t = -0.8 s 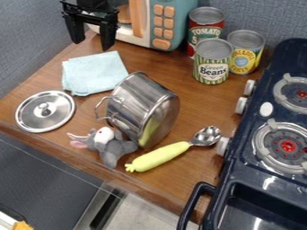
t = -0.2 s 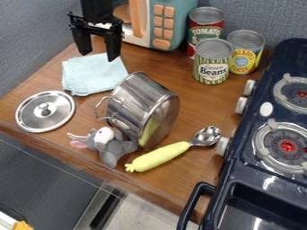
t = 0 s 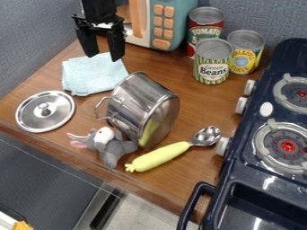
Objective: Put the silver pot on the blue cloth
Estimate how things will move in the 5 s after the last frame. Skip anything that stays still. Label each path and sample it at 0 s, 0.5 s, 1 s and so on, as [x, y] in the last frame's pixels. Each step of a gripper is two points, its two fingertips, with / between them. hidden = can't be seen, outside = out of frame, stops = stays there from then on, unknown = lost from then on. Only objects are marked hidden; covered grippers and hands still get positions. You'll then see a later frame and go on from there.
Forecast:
silver pot: [142, 109] [142, 109] [142, 109] [142, 109] [142, 109] [146, 112] [148, 112] [148, 112] [148, 112] [147, 109] [136, 92]
black robot gripper: [93, 56]/[118, 60] [100, 68]/[122, 64] [104, 73]/[122, 59] [106, 69]/[120, 47] [116, 85]/[135, 68] [123, 89]/[141, 67] [127, 88]/[141, 61] [129, 89]/[149, 73] [136, 92]/[155, 85] [144, 91]/[157, 86] [144, 78]/[151, 75]

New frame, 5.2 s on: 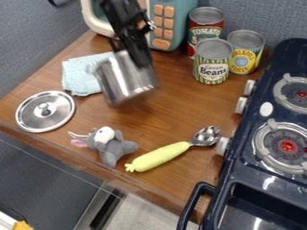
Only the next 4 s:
silver pot: [126, 77] [116, 69] [107, 62] [99, 57] [99, 58] stops
light blue cloth: [94, 73] [88, 71] [82, 68] [77, 66] [75, 67] stops
black robot gripper: [138, 67]/[145, 65] [131, 63]/[138, 63] [123, 59]/[130, 61] [116, 56]/[125, 60] [108, 58]/[127, 60] [102, 58]/[129, 60] [104, 52]/[131, 56] [106, 47]/[134, 53] [108, 41]/[136, 49]

